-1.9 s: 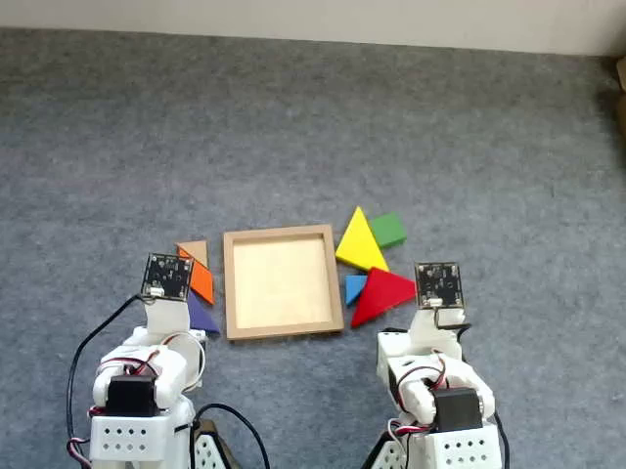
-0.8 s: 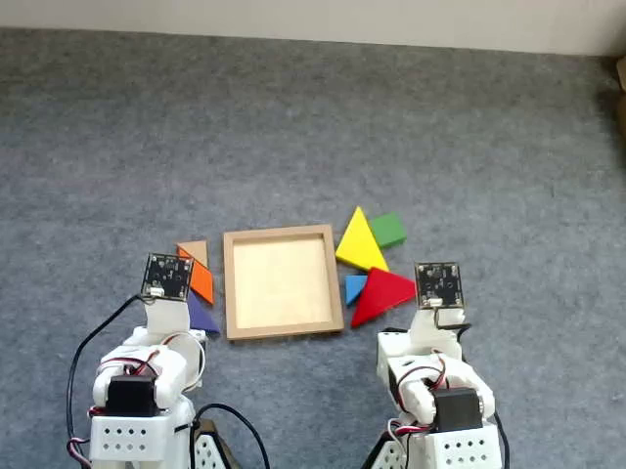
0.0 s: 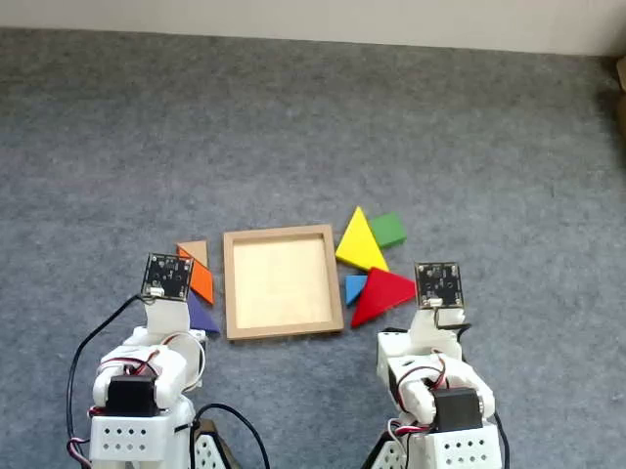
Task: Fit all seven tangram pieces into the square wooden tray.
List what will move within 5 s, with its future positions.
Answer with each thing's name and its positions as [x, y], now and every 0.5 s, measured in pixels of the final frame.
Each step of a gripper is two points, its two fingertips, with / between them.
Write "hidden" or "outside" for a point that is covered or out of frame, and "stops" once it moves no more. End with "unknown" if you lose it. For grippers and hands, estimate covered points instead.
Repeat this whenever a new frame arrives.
large red triangle: [383, 294] [383, 294] [383, 294] [383, 294] [383, 294] [383, 294] [384, 294] [391, 297] [417, 309] hidden [441, 318]
small blue triangle: [355, 285] [355, 285] [355, 285] [355, 285] [355, 285] [355, 285] hidden hidden hidden [395, 300] [395, 300]
right gripper: [423, 342]/[413, 342] [423, 342]/[413, 342] [430, 340]/[420, 340] [444, 327]/[434, 325] [421, 297]/[412, 295] [397, 275]/[387, 272] [368, 274]/[360, 271] [381, 281]/[372, 278] [419, 306]/[409, 304] [450, 314]/[439, 312] [467, 280]/[455, 276]

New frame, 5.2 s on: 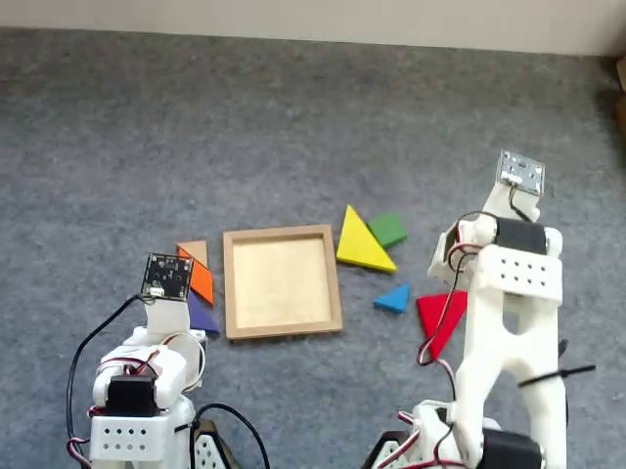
large red triangle: [441, 318] [441, 318] [441, 318] [441, 317] [435, 312] [436, 312] [412, 299] [367, 275] [330, 256] [326, 263] [326, 275]
right gripper: [473, 269]/[460, 264] [450, 283]/[421, 271] [448, 304]/[414, 288] [448, 309]/[420, 294] [444, 307]/[427, 298] [446, 308]/[434, 303] [420, 294]/[408, 291] [373, 267]/[361, 267] [334, 247]/[323, 249] [331, 254]/[319, 256] [330, 267]/[319, 270]

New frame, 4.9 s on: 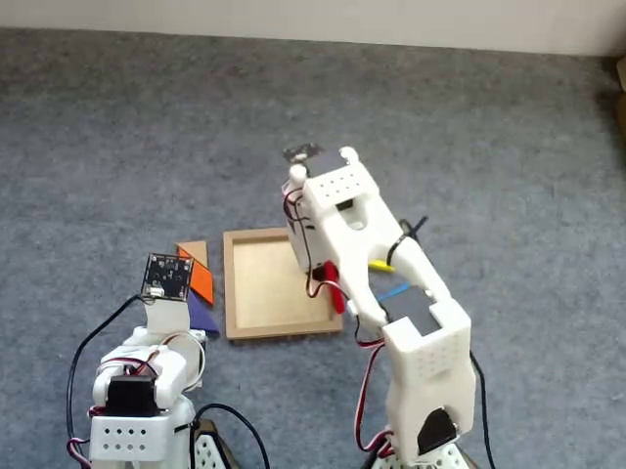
large red triangle: [328, 275] [318, 279] [305, 280] [298, 280] [303, 280] [310, 280] stops
right gripper: [333, 267]/[321, 270] [322, 268]/[310, 271] [316, 268]/[290, 275] [310, 260]/[279, 269] [323, 255]/[293, 265] [348, 258]/[319, 266] [375, 236]/[345, 245] [387, 232]/[357, 240] [389, 244]/[360, 251] [379, 252]/[347, 262] [370, 249]/[337, 260]

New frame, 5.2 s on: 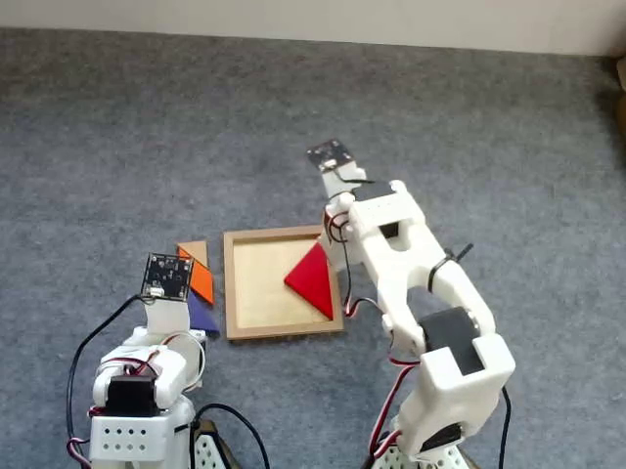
large yellow triangle: hidden hidden [360, 241] [360, 241] [359, 240] [359, 240] [359, 239] [364, 241] [375, 253] [380, 274] [385, 288]
small blue triangle: hidden hidden [395, 300] [395, 300] [395, 300] [395, 300] hidden [395, 300] [395, 300] [394, 305] [393, 314]
right gripper: [369, 245]/[336, 256] [370, 242]/[337, 252] [370, 238]/[338, 249] [369, 234]/[337, 244] [367, 229]/[336, 239] [365, 224]/[334, 234] [357, 229]/[327, 240] [360, 231]/[333, 240] [370, 243]/[348, 251] [374, 253]/[353, 261] [379, 261]/[357, 271]

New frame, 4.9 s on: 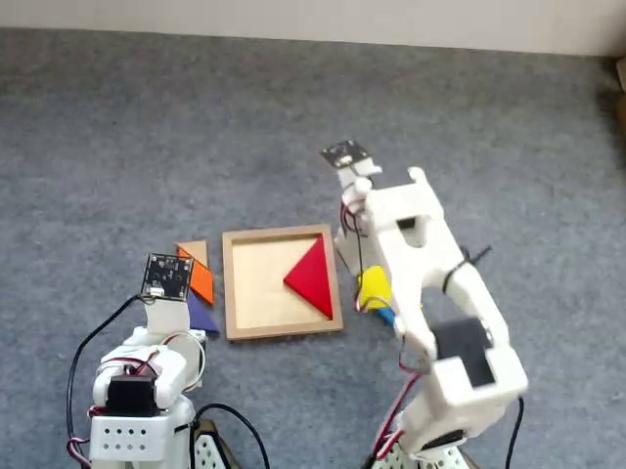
large yellow triangle: [384, 288] [385, 288] [386, 288] [387, 287] [388, 287] [389, 287] hidden hidden hidden hidden [284, 246]
right gripper: [378, 260]/[357, 269] [383, 266]/[358, 278] [389, 272]/[360, 288] [395, 278]/[361, 297] [396, 278]/[363, 297] [396, 278]/[368, 295] [371, 266]/[352, 287] [345, 254]/[336, 280] [322, 245]/[320, 274] [313, 246]/[306, 275] [315, 249]/[304, 274]

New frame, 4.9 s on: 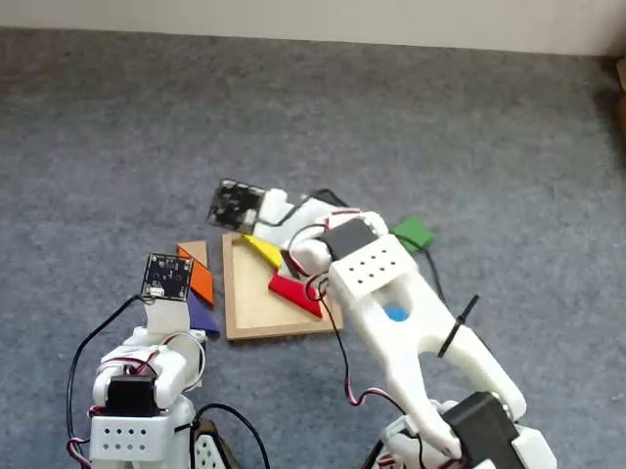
right gripper: [315, 244]/[303, 274] [317, 266]/[306, 278] [313, 283]/[304, 291] [326, 287]/[317, 294] [335, 282]/[326, 288] [335, 269]/[327, 275] [321, 268]/[312, 274] [306, 267]/[297, 272] [334, 259]/[325, 263] [389, 245]/[380, 247] [423, 237]/[413, 238]

